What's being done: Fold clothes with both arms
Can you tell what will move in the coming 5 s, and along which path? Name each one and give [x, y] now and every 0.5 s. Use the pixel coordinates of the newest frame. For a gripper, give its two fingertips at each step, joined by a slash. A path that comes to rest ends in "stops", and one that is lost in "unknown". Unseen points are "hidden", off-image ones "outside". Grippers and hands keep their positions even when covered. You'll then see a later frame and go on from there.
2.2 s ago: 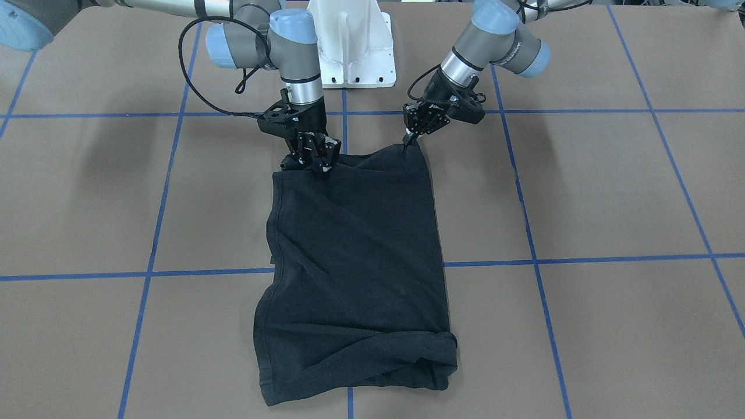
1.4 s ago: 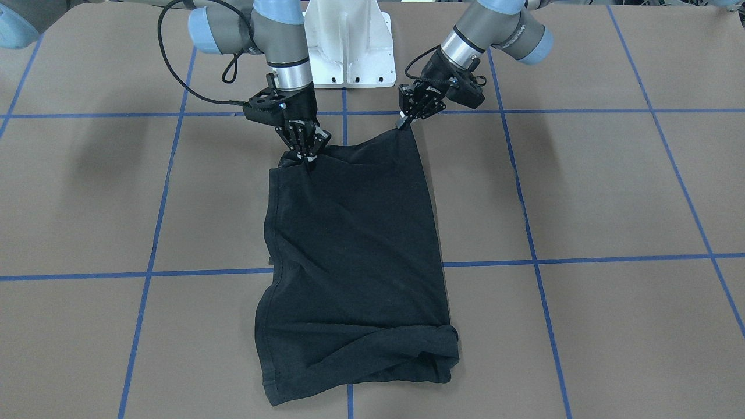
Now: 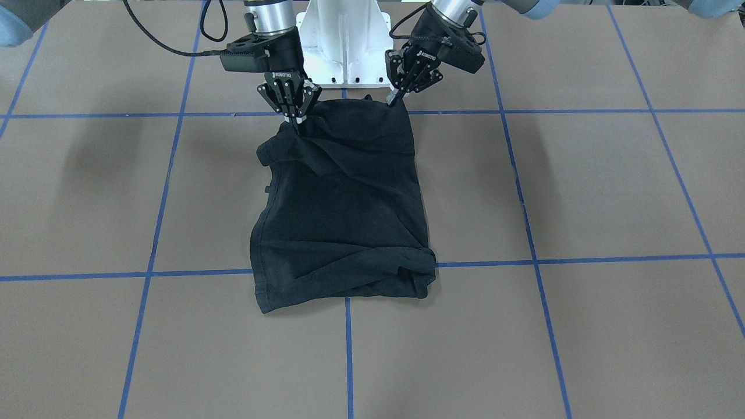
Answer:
black garment: [342, 210] [342, 227] [342, 239] [341, 243] [336, 254] [334, 260] stops
robot's left gripper: [391, 111]/[391, 111] [406, 177]/[405, 177] [414, 241]/[413, 241] [421, 270]/[419, 270] [427, 276]/[426, 276] [437, 276]/[418, 276] [478, 257]/[432, 248] [496, 250]/[450, 238] stops
robot's right gripper: [299, 141]/[298, 141] [299, 177]/[298, 177] [309, 220]/[308, 219] [306, 261]/[305, 261] [289, 280]/[288, 280] [294, 299]/[280, 294] [315, 255]/[270, 244] [343, 194]/[299, 187] [343, 178]/[304, 174] [337, 177]/[303, 174] [326, 182]/[305, 181]

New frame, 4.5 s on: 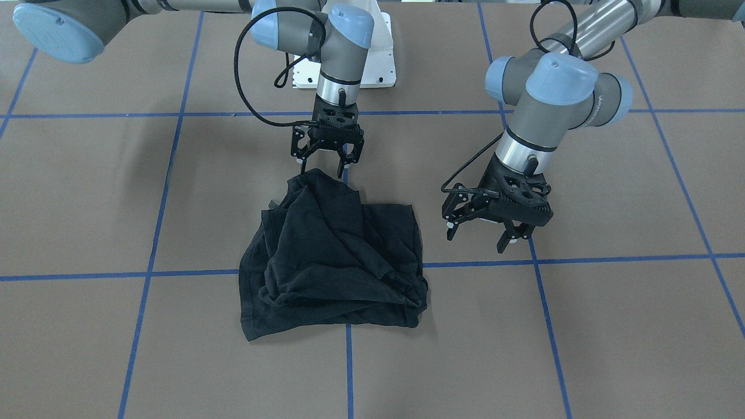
black garment: [333, 261] [333, 261] [333, 262] [331, 271] [320, 288] [313, 297] stops
robot's left gripper: [497, 250]/[451, 238] [497, 250]/[451, 238] [497, 250]/[451, 238] [496, 249]/[450, 237] [495, 248]/[449, 235] [495, 247]/[449, 235] [525, 229]/[477, 215] [640, 188]/[584, 172] outside/[711, 163] outside outside
robot's right gripper: [338, 177]/[303, 174] [327, 182]/[305, 181] [313, 189]/[312, 189] [286, 229]/[284, 229] [251, 294]/[250, 294] [255, 314]/[239, 313] [207, 317]/[151, 315] [40, 255]/outside outside outside outside

